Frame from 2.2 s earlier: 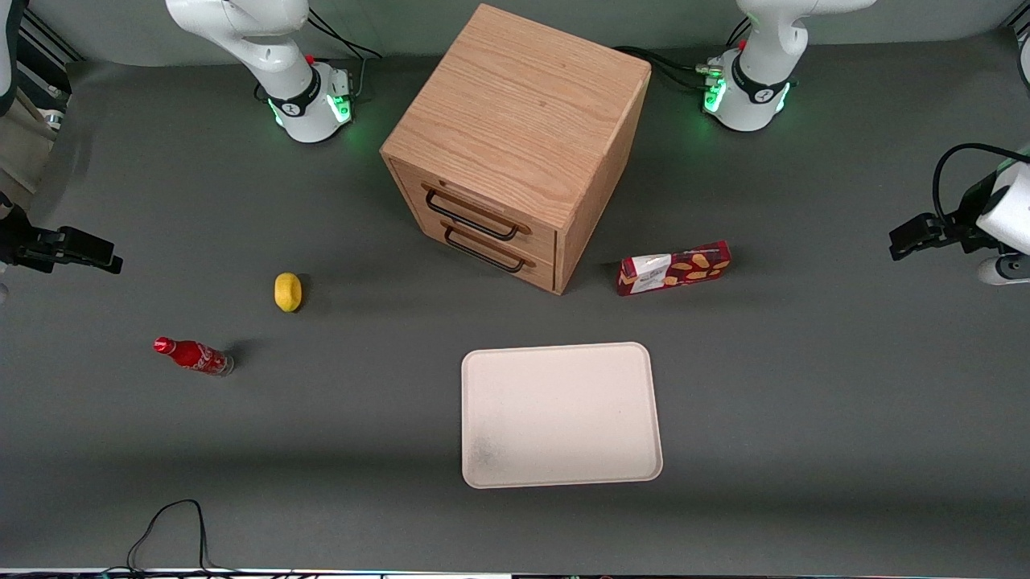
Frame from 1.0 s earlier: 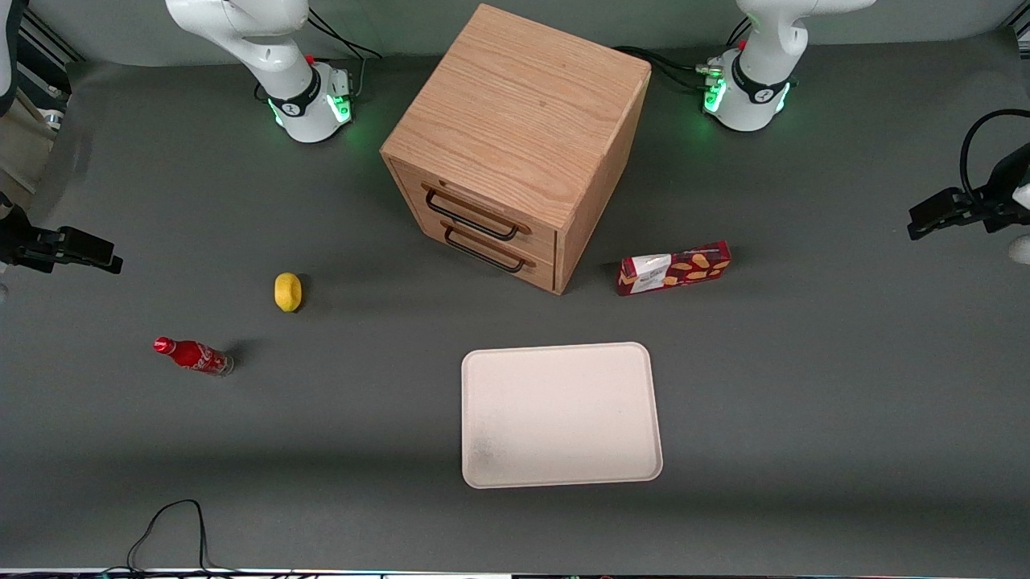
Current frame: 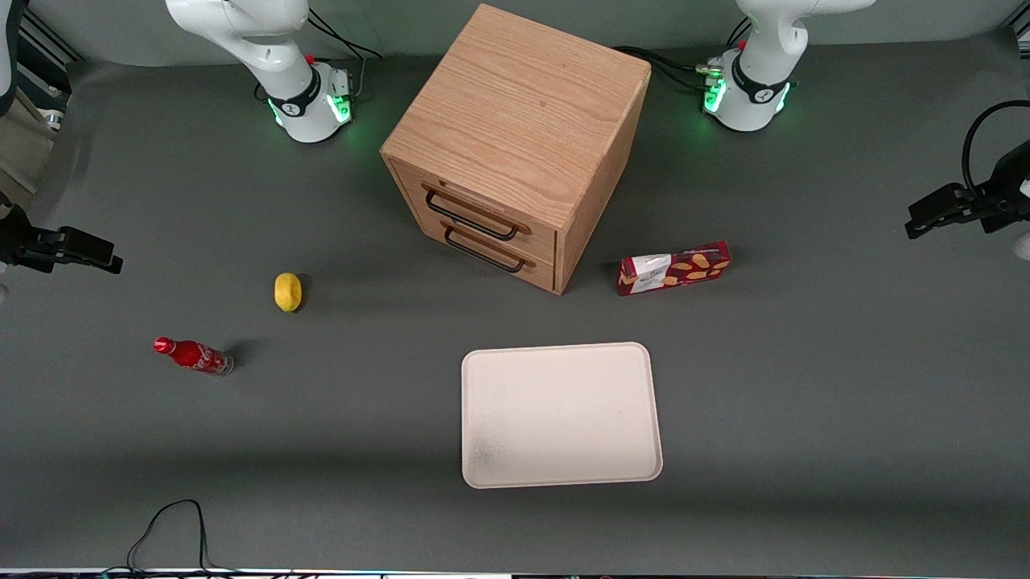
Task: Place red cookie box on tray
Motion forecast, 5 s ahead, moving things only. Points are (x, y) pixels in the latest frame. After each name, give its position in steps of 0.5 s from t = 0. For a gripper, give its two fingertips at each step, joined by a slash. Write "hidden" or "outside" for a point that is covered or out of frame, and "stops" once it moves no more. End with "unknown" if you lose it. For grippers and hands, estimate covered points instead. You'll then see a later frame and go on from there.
gripper: (911, 232)/(981, 227) (831, 222)/(900, 219) (723, 196)/(792, 194) (721, 202)/(786, 221) (703, 203)/(746, 244) (706, 202)/(730, 247) (709, 209)/(728, 253) (689, 237)/(706, 278) (676, 248)/(690, 287) (676, 251)/(687, 287) (680, 268)/(682, 274)

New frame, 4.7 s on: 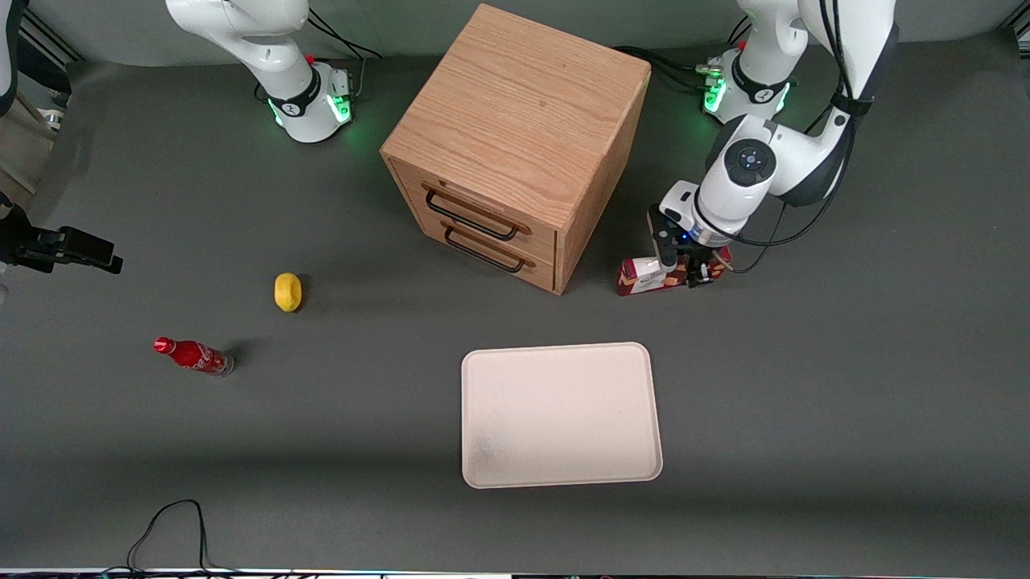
red cookie box: (674, 270) (676, 274) (711, 271) (752, 266) (767, 270) (746, 286) (726, 301) (639, 378) (650, 412) (645, 411) (642, 409)
gripper: (678, 259)/(685, 283) (681, 270)/(681, 272) (692, 270)/(693, 271) (763, 251)/(764, 252) (817, 244)/(818, 246) (805, 275)/(807, 276) (728, 278)/(731, 278) (636, 366)/(638, 366) (644, 406)/(646, 406) (637, 405)/(638, 404) (635, 405)/(643, 405)

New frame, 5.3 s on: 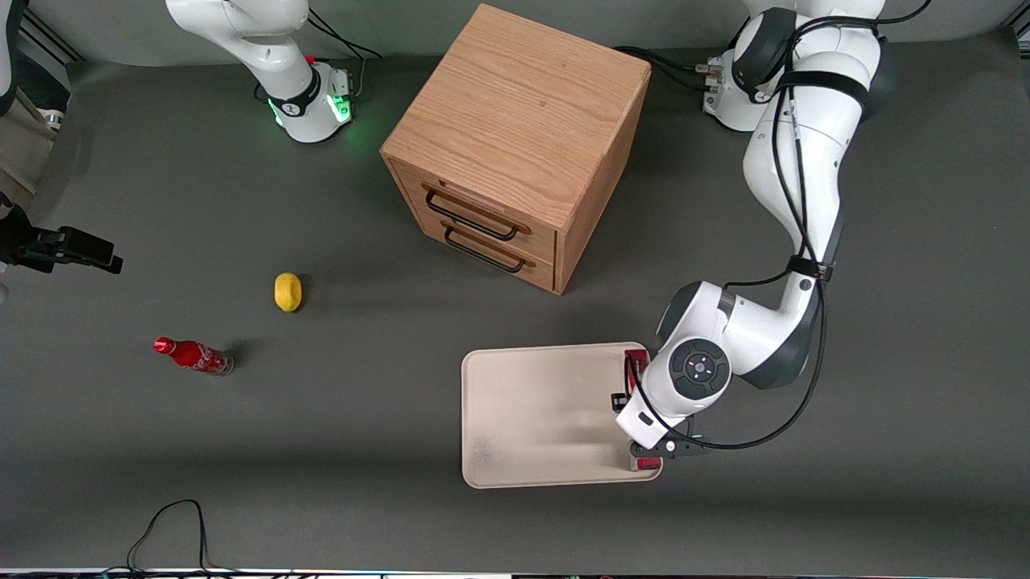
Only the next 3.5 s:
gripper: (629, 408)/(658, 406) (620, 408)/(667, 405) (637, 403)/(688, 398) (707, 354)/(764, 350) (820, 259)/(885, 249) (871, 241)/(935, 232) (876, 256)/(944, 247) (886, 258)/(952, 247)

